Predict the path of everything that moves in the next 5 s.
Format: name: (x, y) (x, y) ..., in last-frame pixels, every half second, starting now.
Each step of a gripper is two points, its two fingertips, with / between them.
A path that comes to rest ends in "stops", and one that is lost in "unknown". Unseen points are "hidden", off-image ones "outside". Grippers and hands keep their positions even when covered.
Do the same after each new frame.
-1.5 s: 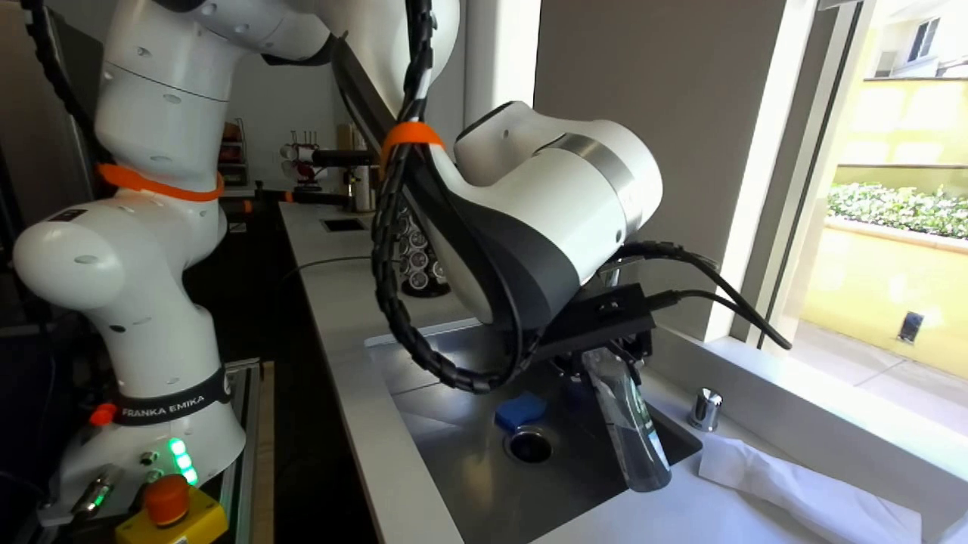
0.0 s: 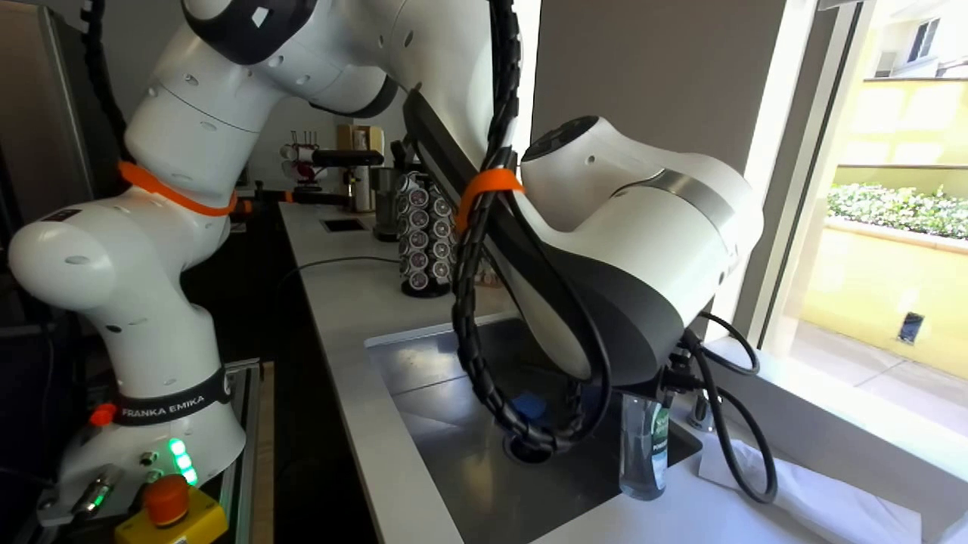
clear dish soap bottle with green cap: (646, 423) (653, 433) (661, 444) (668, 452) stops
gripper: (663, 403)/(622, 392) (672, 422)/(632, 405) (685, 436)/(646, 415) (683, 448)/(647, 422) (689, 454)/(650, 424) (710, 455)/(648, 408) (717, 447)/(647, 407) (727, 422)/(646, 392) (725, 352)/(636, 342) (659, 278)/(583, 282) (580, 236)/(525, 243)

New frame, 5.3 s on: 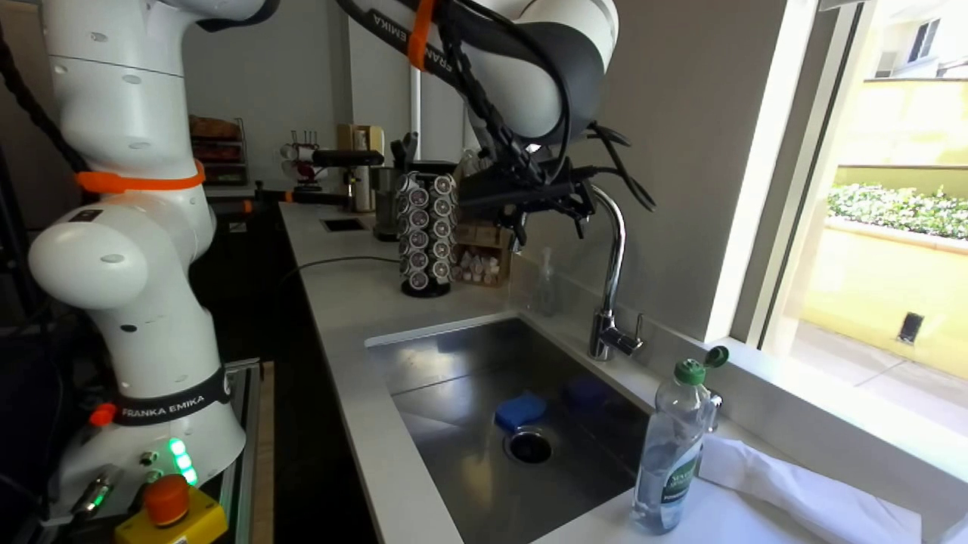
gripper: (579, 236)/(525, 244) (576, 239)/(524, 242) (550, 227)/(507, 222) (524, 218)/(486, 209) (511, 220)/(478, 211) (509, 216)/(479, 207) (509, 227)/(483, 214) (520, 229)/(498, 216) (529, 234)/(512, 221) (526, 231)/(519, 226) (525, 232)/(518, 227)

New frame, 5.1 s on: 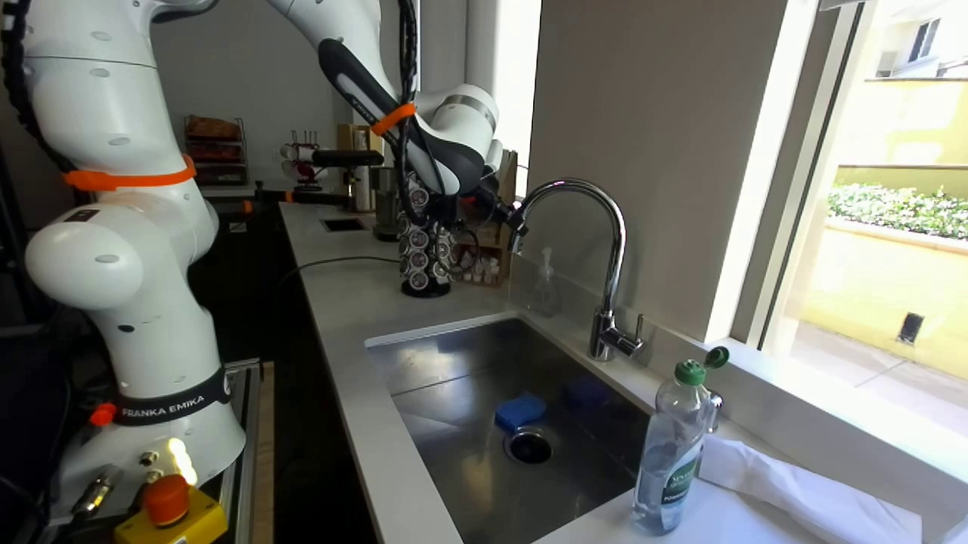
chrome gooseneck faucet spout: (575, 239) (575, 240) (576, 241) (580, 243) (586, 245) (592, 246) stops
gripper: (525, 233)/(517, 228) (523, 239)/(514, 235) (525, 245)/(517, 240) (536, 254)/(527, 249) (556, 264)/(546, 258) (571, 269)/(561, 264) (578, 271)/(567, 266) (592, 281)/(571, 267) (590, 285)/(564, 266) (579, 273)/(550, 253) (594, 255)/(559, 237)

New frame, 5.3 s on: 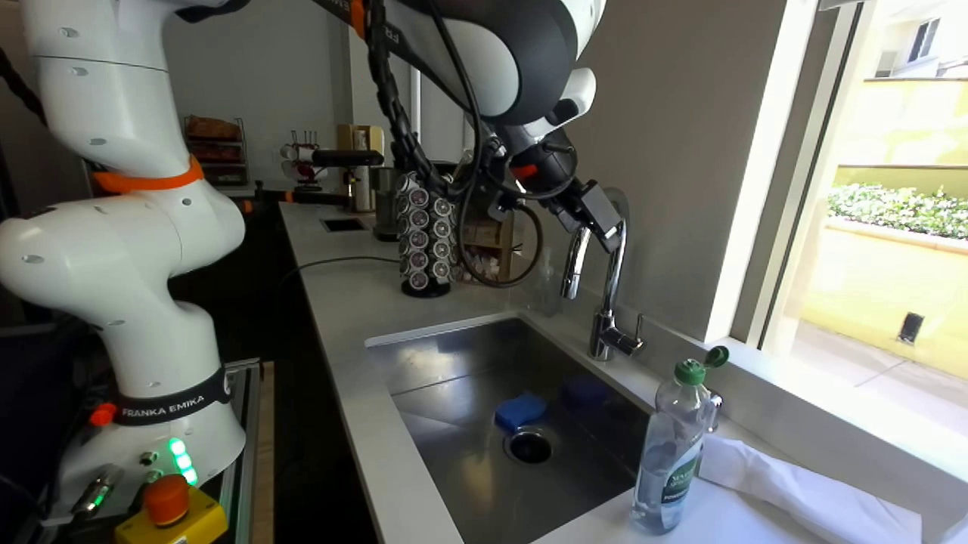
gripper: (612, 249)/(574, 232) (627, 257)/(587, 239) (631, 258)/(591, 240) (662, 283)/(621, 262) (670, 261)/(622, 245) (684, 260)/(631, 246) (678, 283)/(626, 268) (675, 297)/(625, 282) (674, 297)/(624, 282) (669, 292)/(620, 279) (674, 286)/(623, 275)

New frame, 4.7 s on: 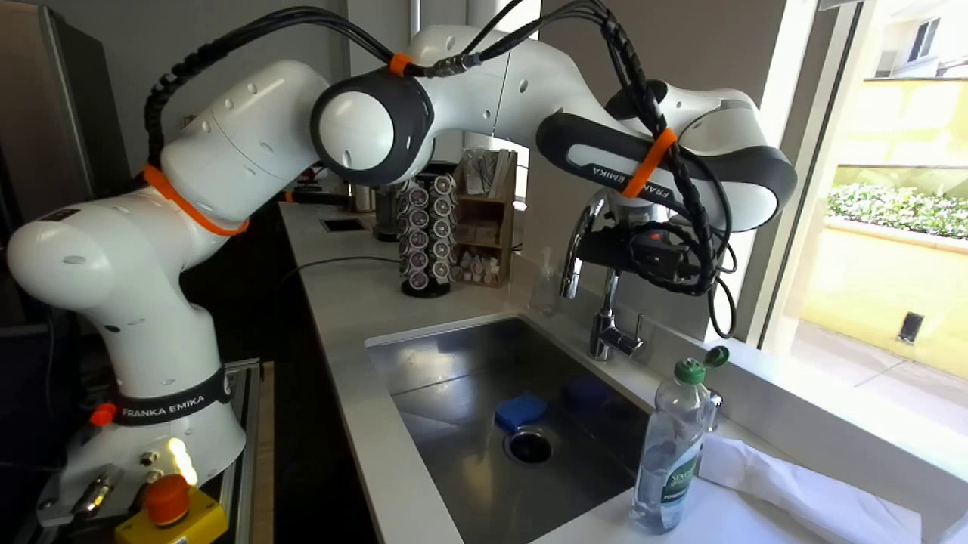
gripper: (671, 288)/(621, 276) (669, 294)/(620, 282) (667, 304)/(618, 292) (668, 309)/(620, 298) (664, 319)/(620, 308) (663, 328)/(619, 314) (650, 324)/(633, 319) (653, 323)/(628, 314) (643, 320)/(637, 318) (645, 322)/(645, 322) (650, 322)/(644, 319)

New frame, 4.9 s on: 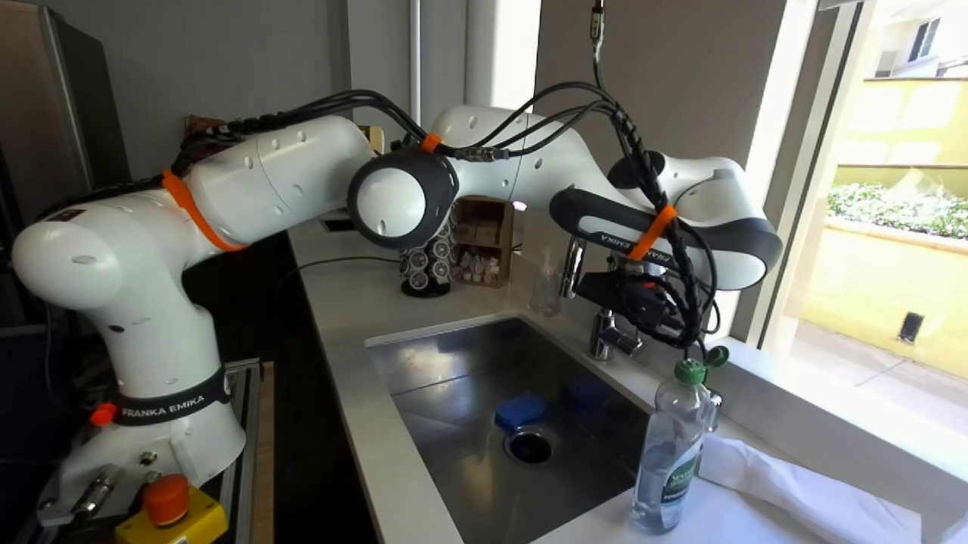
gripper: (648, 323)/(645, 321) (663, 318)/(635, 306) (667, 321)/(625, 302) (657, 325)/(630, 313) (646, 324)/(640, 321) stops

